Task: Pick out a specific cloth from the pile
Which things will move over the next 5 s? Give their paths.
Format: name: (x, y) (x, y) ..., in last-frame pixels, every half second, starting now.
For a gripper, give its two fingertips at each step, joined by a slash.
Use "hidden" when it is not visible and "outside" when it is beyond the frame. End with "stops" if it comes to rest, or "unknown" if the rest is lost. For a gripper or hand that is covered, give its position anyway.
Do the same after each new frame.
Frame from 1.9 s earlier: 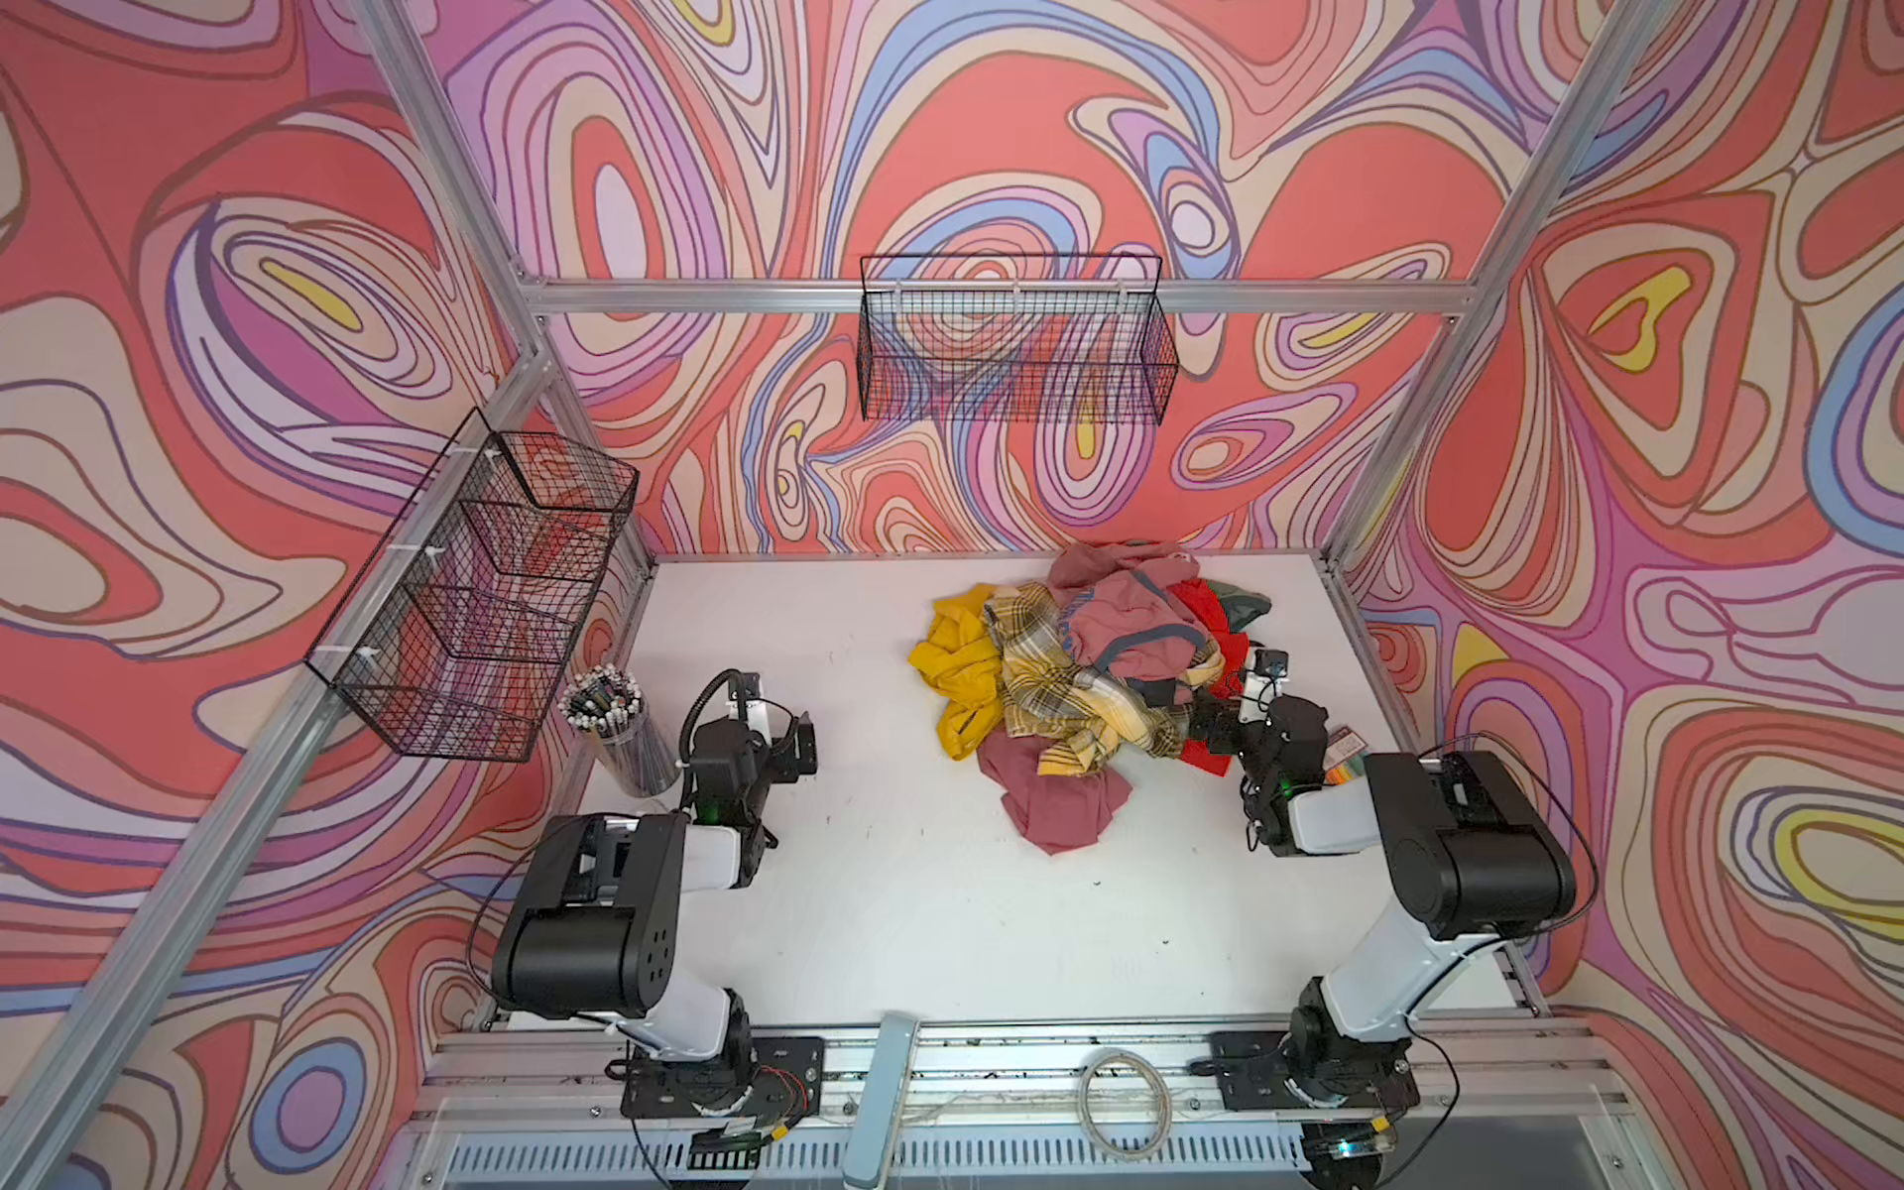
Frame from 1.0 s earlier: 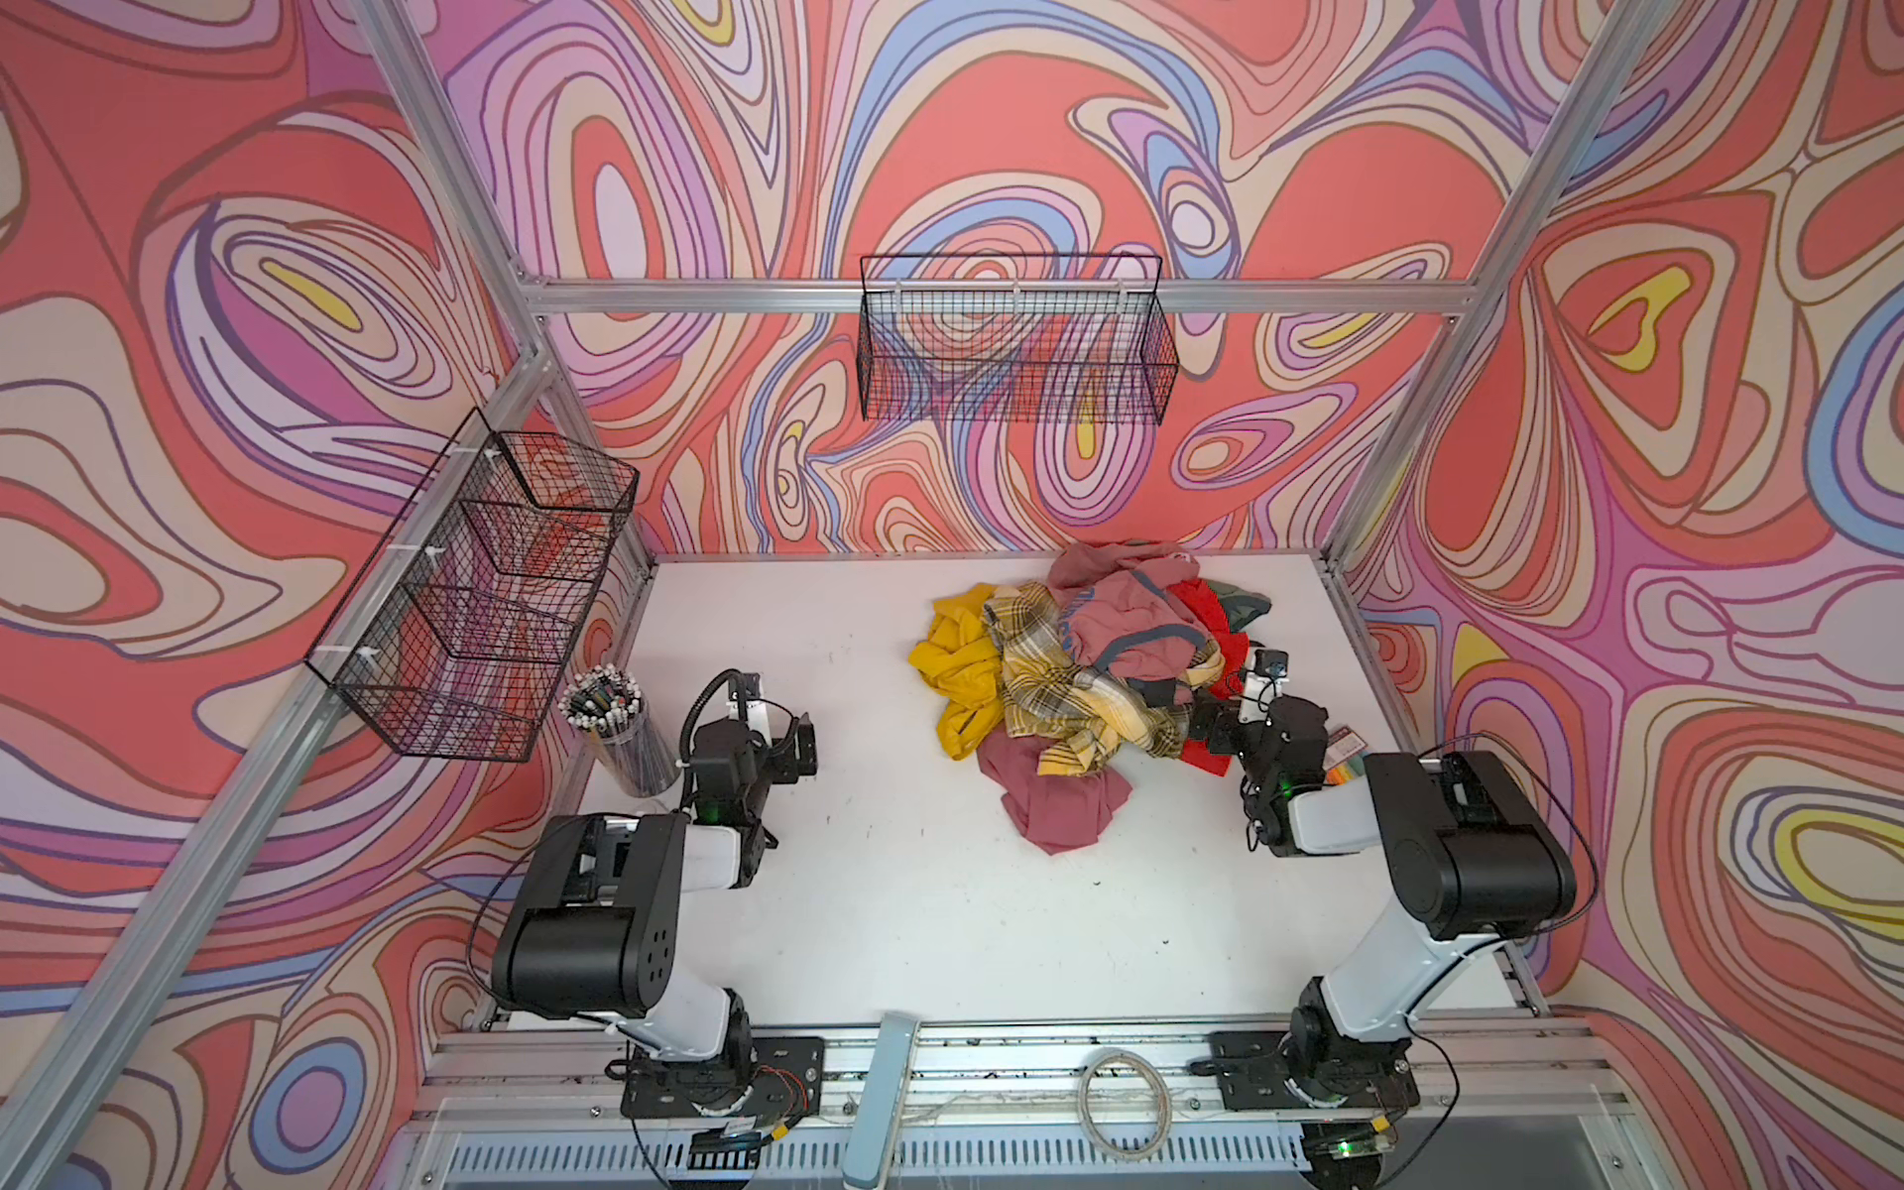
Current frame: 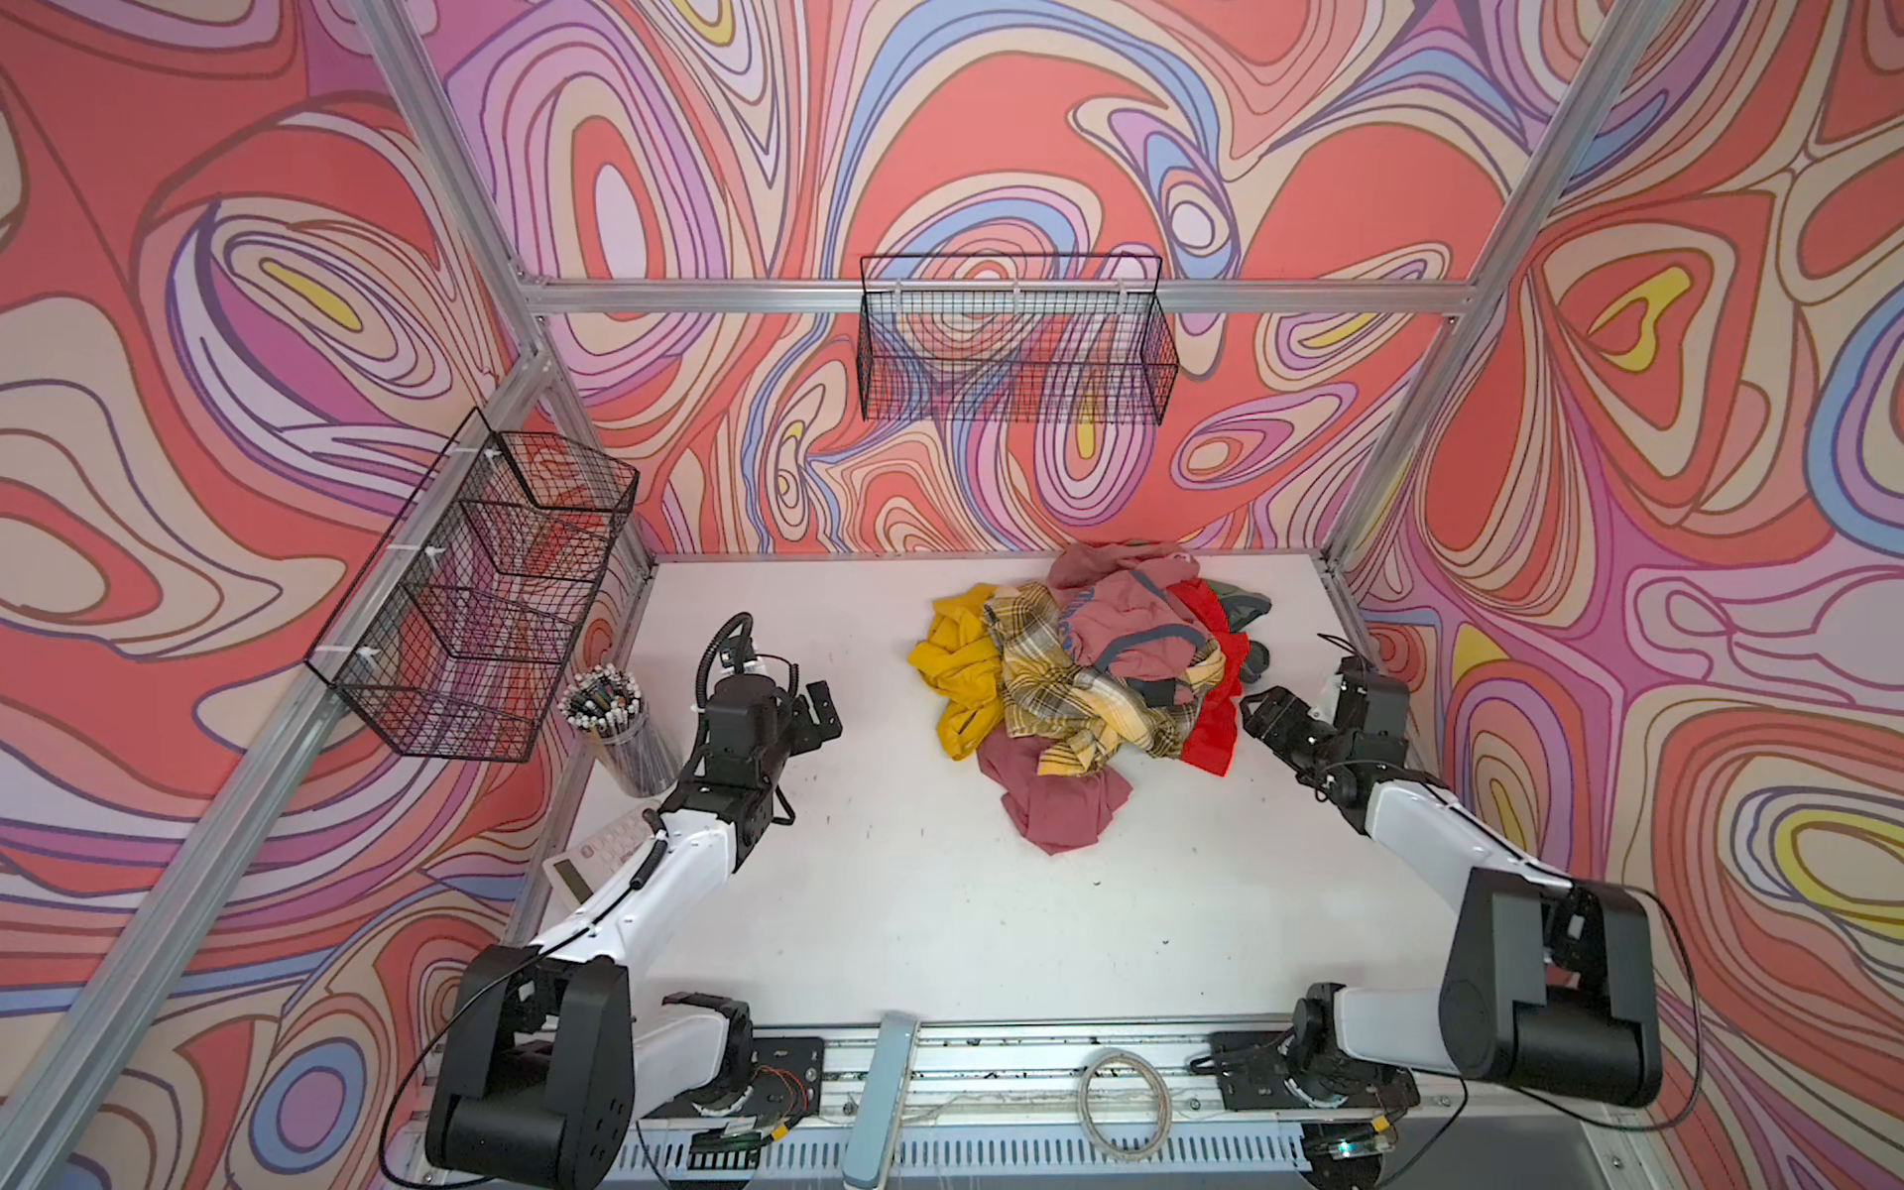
red cloth: (1208, 672) (1208, 672) (1208, 672) (1223, 655) (1232, 643) (1209, 642) (1146, 618) (1114, 694) (1107, 732) (1108, 752) (1113, 750)
left gripper: (791, 687)/(827, 687) (784, 703)/(817, 703) (779, 717)/(812, 717) (816, 715)/(849, 721) (851, 716)/(883, 723) (873, 717)/(902, 723) (899, 717)/(929, 725) (897, 707)/(927, 716) (911, 715)/(940, 722) (987, 734)/(1012, 750) (1090, 740)/(1109, 766)
right gripper: (1244, 714)/(1267, 690) (1224, 740)/(1243, 718) (1217, 726)/(1232, 711) (1244, 656)/(1253, 645) (1250, 594)/(1256, 583) (1214, 543)/(1220, 531) (1169, 492)/(1175, 480) (1141, 596)/(1147, 586) (1144, 668)/(1150, 657) (1147, 710)/(1153, 697) (1141, 695)/(1154, 673)

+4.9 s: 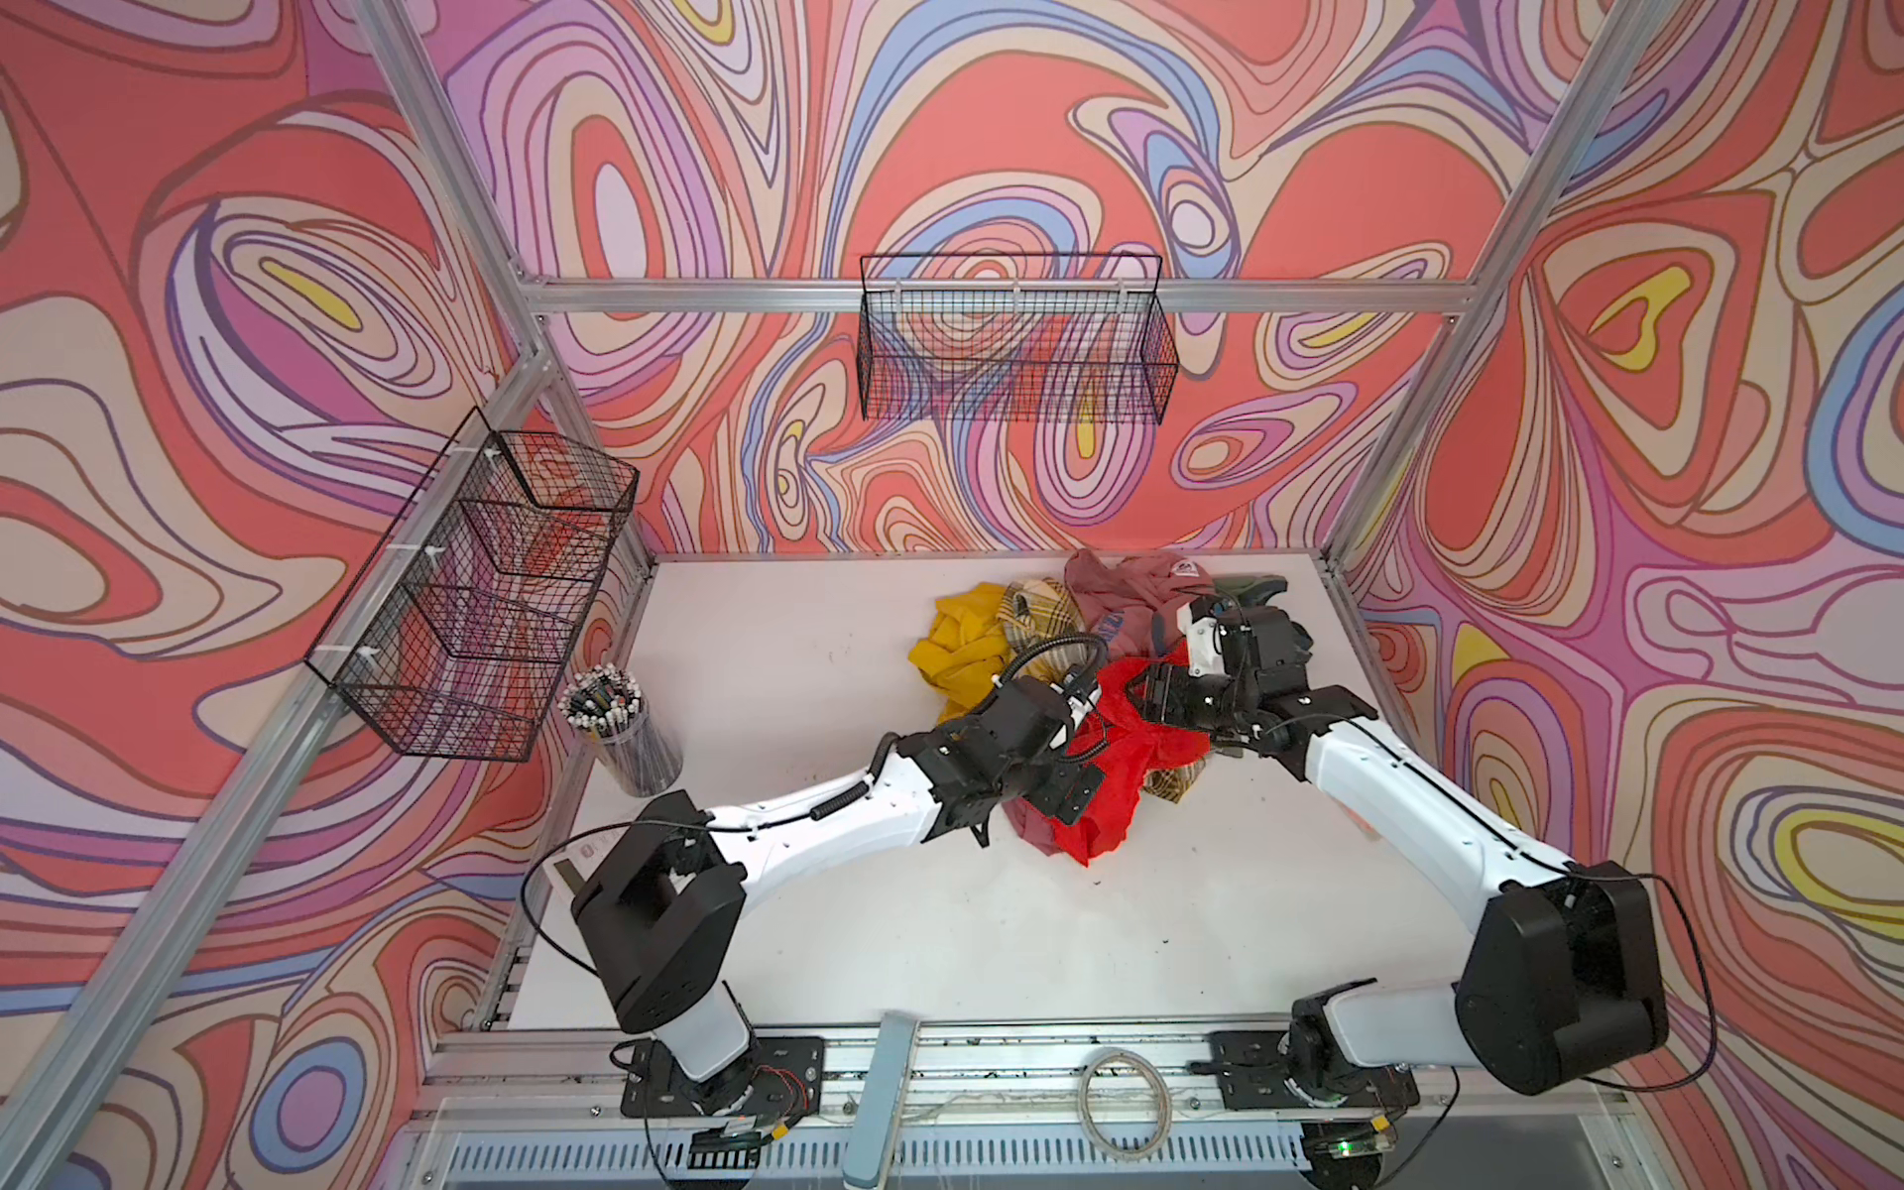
red cloth: (1113, 750) (1115, 750) (1102, 717) (1050, 669) (913, 684) (835, 719) (834, 749) (834, 779) (835, 790) stops
left gripper: (1083, 747)/(1104, 776) (1111, 723)/(1125, 739) (1099, 661)/(1111, 671) (1014, 559)/(1026, 572) (919, 505)/(933, 519) (854, 537)/(869, 547) (839, 616)/(854, 620) (836, 700)/(851, 703) (828, 743)/(845, 744) (837, 758)/(861, 757) (869, 763)/(903, 760)
right gripper: (1133, 699)/(1142, 681) (1162, 685)/(1185, 651) (1185, 679)/(1209, 641) (1205, 684)/(1229, 645) (1210, 687)/(1234, 649) (1203, 689)/(1226, 649) (1197, 692)/(1221, 650) (1189, 693)/(1214, 653) stops

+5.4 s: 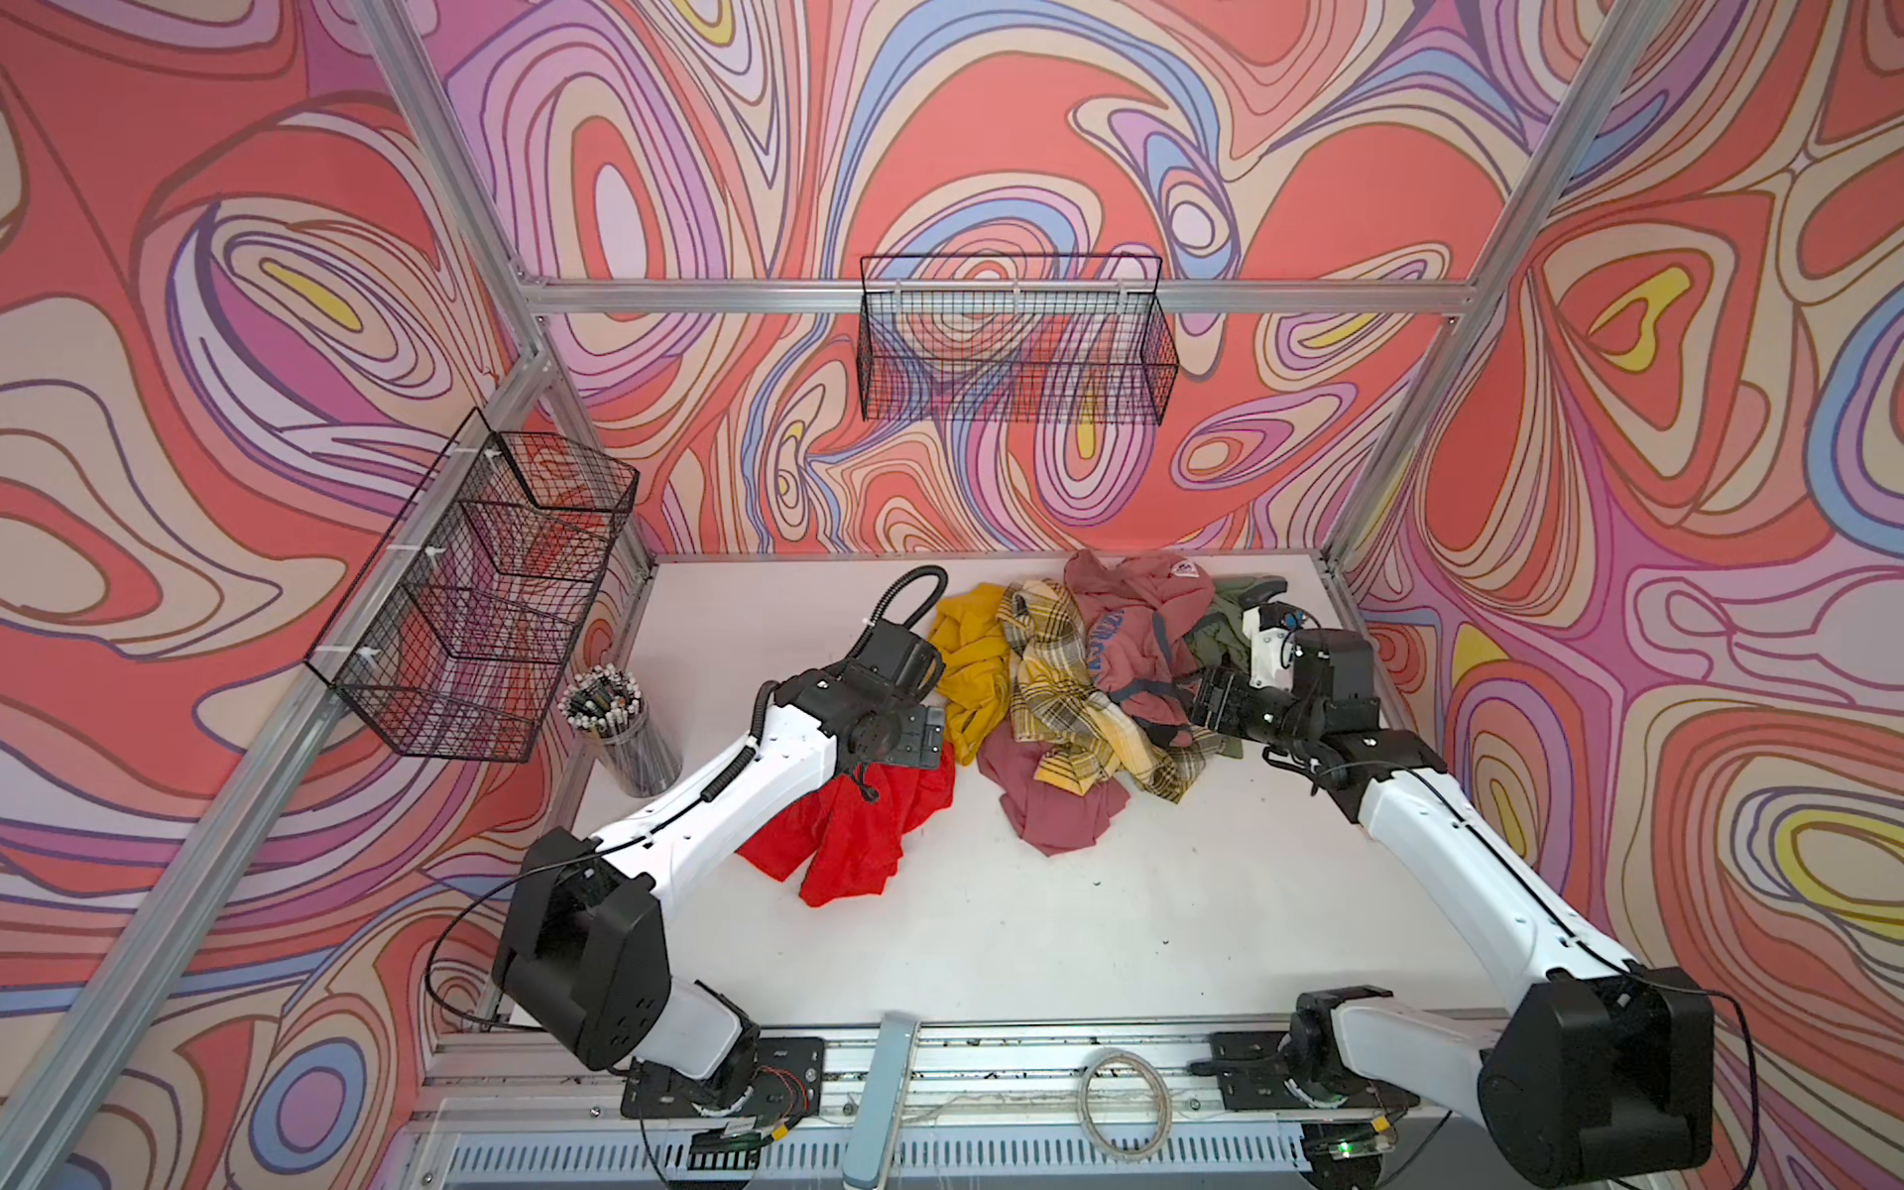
red cloth: (848, 803) (855, 804) (855, 799) (851, 787) (833, 746) (791, 683) (787, 650) (781, 686) (778, 718) stops
left gripper: (901, 762)/(937, 759) (915, 795)/(947, 791) (913, 797)/(940, 797) (895, 784)/(915, 784) (859, 735)/(877, 735) (796, 667)/(813, 668) (777, 627)/(792, 630) (769, 654)/(785, 655) (779, 674)/(797, 671) (794, 672)/(814, 668) (797, 681)/(822, 676)

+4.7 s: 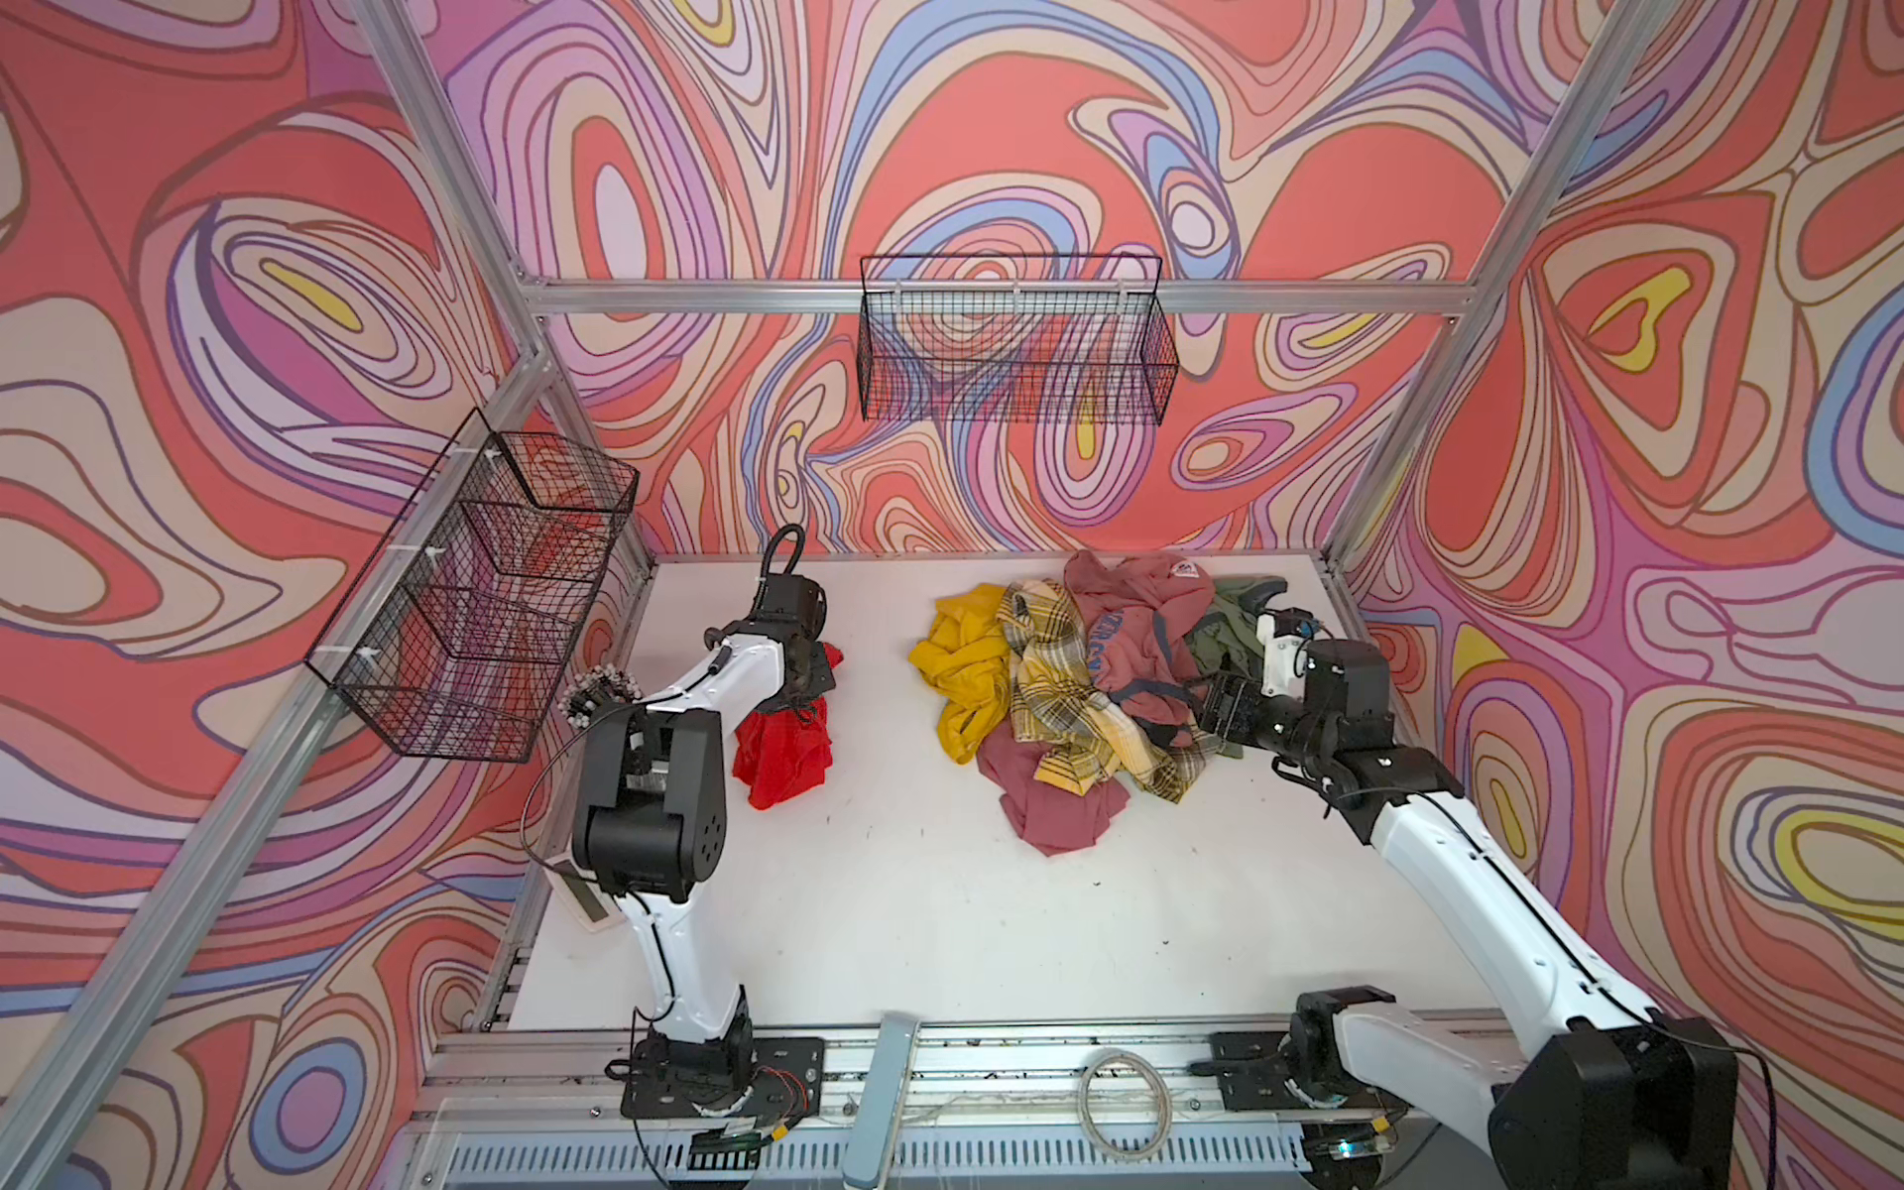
red cloth: (782, 729) (787, 705) (788, 699) (788, 699) (786, 687) (791, 665) stops
left gripper: (791, 696)/(818, 690) (801, 670)/(825, 667) (805, 666)/(831, 663) (806, 660)/(840, 653) (806, 714)/(842, 705) (812, 704)/(847, 695) (812, 713)/(851, 704) (819, 700)/(860, 696) (800, 709)/(843, 708) (775, 733)/(819, 733) (758, 739)/(802, 739)
right gripper: (1196, 708)/(1223, 672) (1189, 710)/(1218, 682) (1185, 711)/(1215, 684) (1186, 711)/(1214, 684) (1187, 711)/(1214, 684) (1187, 711)/(1217, 687) (1190, 717)/(1222, 696) (1202, 710)/(1239, 696) (1207, 719)/(1247, 711) (1198, 726)/(1239, 720) (1198, 710)/(1240, 704)

